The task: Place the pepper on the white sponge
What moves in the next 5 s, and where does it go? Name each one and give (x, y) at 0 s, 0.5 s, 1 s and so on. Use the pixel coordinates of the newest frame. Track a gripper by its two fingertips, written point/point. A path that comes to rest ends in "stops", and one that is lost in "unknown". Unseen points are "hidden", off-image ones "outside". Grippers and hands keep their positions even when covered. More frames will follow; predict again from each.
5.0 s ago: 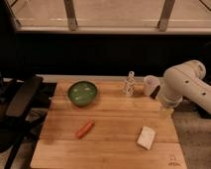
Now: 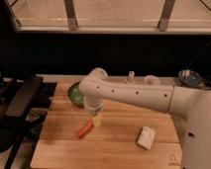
red pepper: (85, 130) (84, 129) (84, 129) (83, 128) (82, 128) (82, 127) (81, 127) (80, 127) (80, 126) stops
robot's right gripper: (97, 128)/(87, 113) (96, 131)/(86, 116) (93, 132)/(83, 118) (92, 132)/(82, 119) (90, 133)/(81, 120) (90, 133)/(81, 120) (90, 134)/(81, 121) (90, 133)/(81, 122) (90, 133)/(81, 122) (87, 129)/(83, 124) (84, 124)/(83, 123)

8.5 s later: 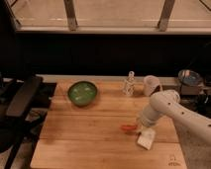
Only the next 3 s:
red pepper: (132, 128) (133, 130) (134, 131) (136, 127) (140, 131) (144, 135) (146, 137)
robot's right gripper: (136, 129)/(136, 127) (137, 131)/(137, 130) (138, 132)/(138, 131) (142, 129)/(141, 127) (152, 138)/(151, 133) (154, 149)/(151, 131) (152, 145)/(150, 131)

